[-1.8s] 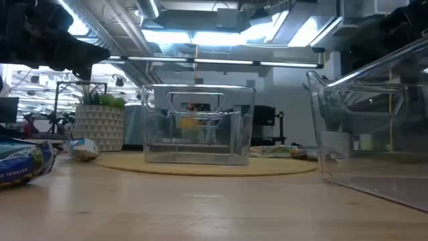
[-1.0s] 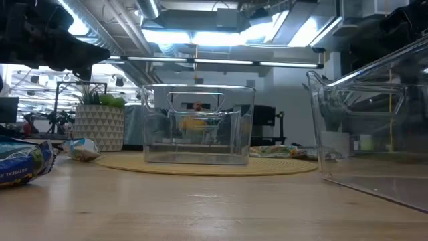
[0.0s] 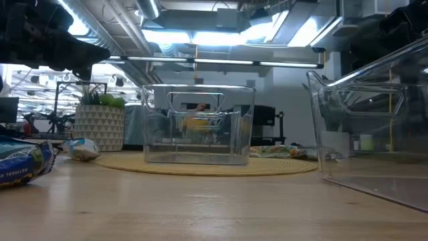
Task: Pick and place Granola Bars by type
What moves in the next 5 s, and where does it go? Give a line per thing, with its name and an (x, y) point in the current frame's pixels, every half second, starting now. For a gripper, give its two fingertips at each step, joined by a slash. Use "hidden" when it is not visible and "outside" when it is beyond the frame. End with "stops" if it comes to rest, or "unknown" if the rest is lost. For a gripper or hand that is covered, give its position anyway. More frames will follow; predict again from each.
robot's left gripper: (110, 55)/(110, 54) (110, 55)/(110, 54) (110, 55)/(109, 54) (110, 55)/(109, 54) (110, 55)/(110, 54) (110, 55)/(110, 54) (110, 55)/(110, 55) (111, 55)/(111, 55) (112, 51)/(112, 51) (115, 51)/(115, 51) (118, 46)/(117, 45)
robot's right gripper: (353, 45)/(351, 46) (353, 45)/(351, 47) (353, 45)/(351, 47) (353, 45)/(351, 46) (353, 45)/(351, 46) (353, 45)/(351, 47) (353, 45)/(351, 46) (353, 45)/(351, 46) (351, 35)/(348, 37) (343, 39)/(342, 41) (343, 30)/(341, 32)

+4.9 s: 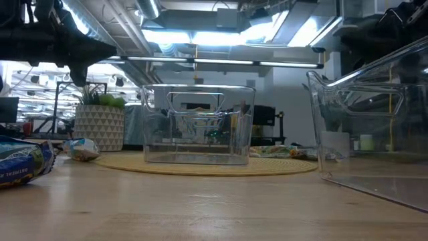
light blue and orange granola bar: (81, 149) (81, 149) (81, 149) (81, 149) (81, 149) (81, 149) (81, 149) (81, 149) (79, 145) (97, 110) (136, 39)
robot's left gripper: (117, 52)/(117, 51) (118, 6)/(117, 3) outside (122, 20)/(121, 14) (109, 67)/(104, 62) (98, 108)/(79, 107) (91, 132)/(68, 131) (89, 152)/(70, 153) (79, 154)/(75, 154) (97, 122)/(95, 122) (153, 34)/(153, 34)
robot's right gripper: (343, 35)/(341, 37) (341, 11)/(340, 14) outside outside outside outside outside outside outside outside outside

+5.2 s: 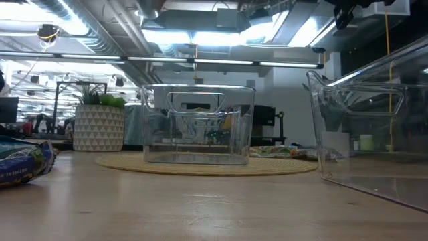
light blue and orange granola bar: (152, 5) hidden (201, 4) (217, 24) (223, 57) (230, 36) (237, 14) (241, 6) (244, 6) stops
robot's left gripper: outside outside outside (223, 27)/(224, 25) (226, 76)/(227, 75) (227, 82)/(228, 81) (239, 23)/(238, 21) outside stops

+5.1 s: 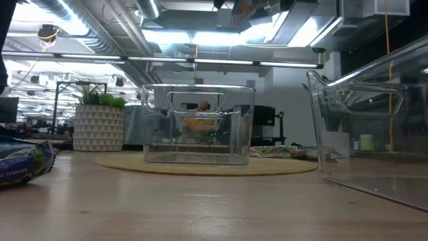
light blue and orange granola bar: (246, 7) (245, 6) (255, 5) (308, 4) hidden hidden hidden hidden (391, 171) stops
robot's left gripper: outside outside outside (214, 12)/(215, 5) (212, 18)/(214, 12) (213, 17)/(214, 11) (213, 16)/(214, 10) (208, 19)/(208, 12) (181, 9)/(182, 0) (150, 10)/(152, 1) (123, 25)/(129, 20)
robot's right gripper: outside outside outside outside outside outside/(417, 58) outside outside (405, 23)/(376, 50) (311, 27)/(303, 36) (281, 28)/(277, 36)

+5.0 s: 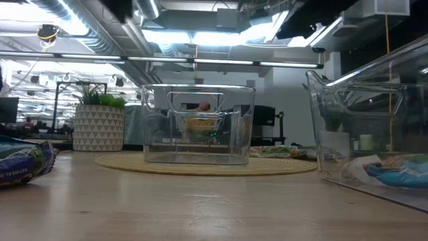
light blue and orange granola bar: (15, 149) (15, 149) (15, 149) (15, 149) (17, 149) (19, 149) (21, 149) (26, 131) (57, 77) (109, 23) (135, 2)
robot's left gripper: (123, 25)/(129, 20) (83, 64)/(96, 58) (30, 96)/(54, 86) (5, 128)/(28, 121) outside outside (1, 149)/(2, 149) (12, 130)/(13, 130) (68, 75)/(68, 75) (120, 8)/(121, 8) outside
robot's right gripper: (281, 28)/(277, 36) (278, 34)/(274, 40) (270, 24)/(267, 30) (265, 15)/(263, 23) (265, 14)/(263, 22) (265, 14)/(263, 22) (265, 15)/(263, 22) (266, 16)/(264, 23) (266, 16)/(264, 23) (265, 15)/(263, 22) (263, 9)/(262, 18)

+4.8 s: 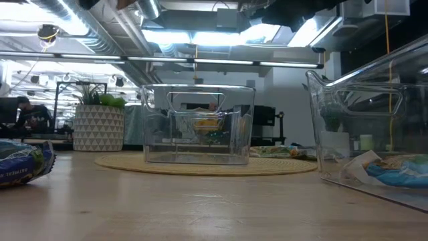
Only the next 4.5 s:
light blue and orange granola bar: (131, 2) (140, 3) (169, 3) (192, 3) (207, 2) (215, 2) (215, 2) (216, 2) (217, 2) hidden
robot's right gripper: (264, 11)/(262, 20) (263, 8)/(261, 17) outside/(259, 9) outside outside outside outside outside outside outside

